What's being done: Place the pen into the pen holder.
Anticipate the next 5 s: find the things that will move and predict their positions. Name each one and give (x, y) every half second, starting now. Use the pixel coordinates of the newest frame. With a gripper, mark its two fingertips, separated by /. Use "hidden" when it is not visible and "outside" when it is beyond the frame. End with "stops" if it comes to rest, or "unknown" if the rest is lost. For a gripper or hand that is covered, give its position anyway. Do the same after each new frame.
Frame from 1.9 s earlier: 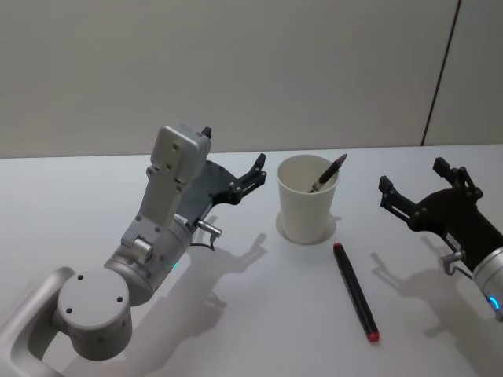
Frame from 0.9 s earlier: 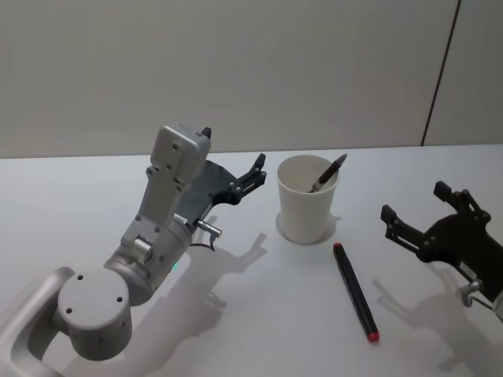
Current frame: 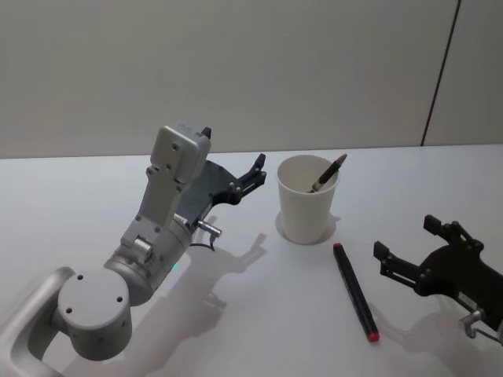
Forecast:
right gripper: (379, 246)/(429, 220) (369, 259)/(420, 236) (359, 269)/(410, 249) (348, 272)/(400, 254) (344, 273)/(396, 257) (341, 279)/(395, 263) (337, 283)/(390, 266) (333, 280)/(385, 263) (333, 283)/(385, 266) (332, 284)/(384, 267) (334, 282)/(378, 268)

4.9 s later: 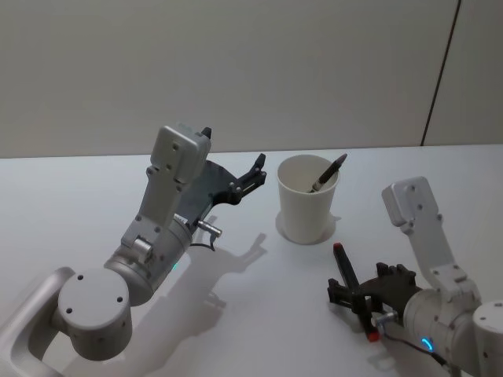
black marker pen with red ends: (356, 292) (356, 292) (360, 291) (362, 286) (362, 266) (362, 228) (375, 175) (387, 143) (371, 134) (353, 124) (335, 120)
right gripper: (332, 283)/(380, 267) (342, 279)/(369, 269) (347, 278)/(366, 271) (351, 274)/(364, 268) (351, 254)/(365, 248) (353, 217)/(367, 210) (368, 165)/(384, 158) (380, 134)/(396, 127) (363, 125)/(379, 118) (344, 116)/(360, 109) (325, 113)/(340, 106)

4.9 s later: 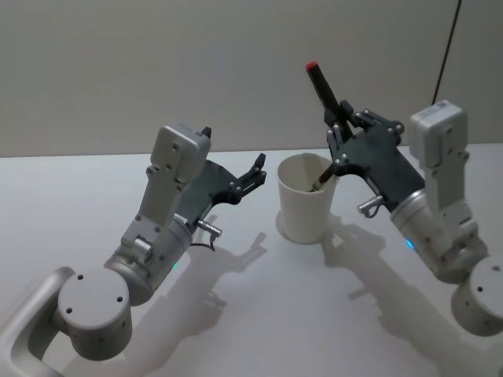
black marker pen with red ends: (339, 120) (319, 124) (306, 129) (300, 130) (298, 130) (297, 143) (313, 174) (317, 182) stops
right gripper: (329, 113)/(344, 106) (309, 118)/(323, 110) (295, 122)/(309, 114) (289, 124)/(303, 115) (287, 123)/(301, 115) (283, 123)/(301, 112) (274, 127)/(310, 105) (269, 129)/(319, 99) (286, 112)/(341, 84) (311, 104)/(370, 79) (344, 124)/(403, 103)

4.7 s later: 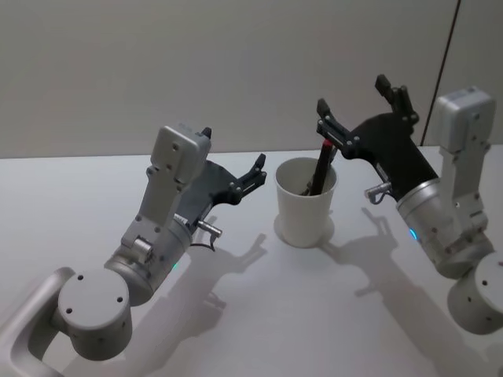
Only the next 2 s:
right gripper: (322, 102)/(382, 78) (359, 139)/(417, 119) (382, 167)/(439, 150) (388, 175)/(445, 159) (388, 175)/(445, 159)

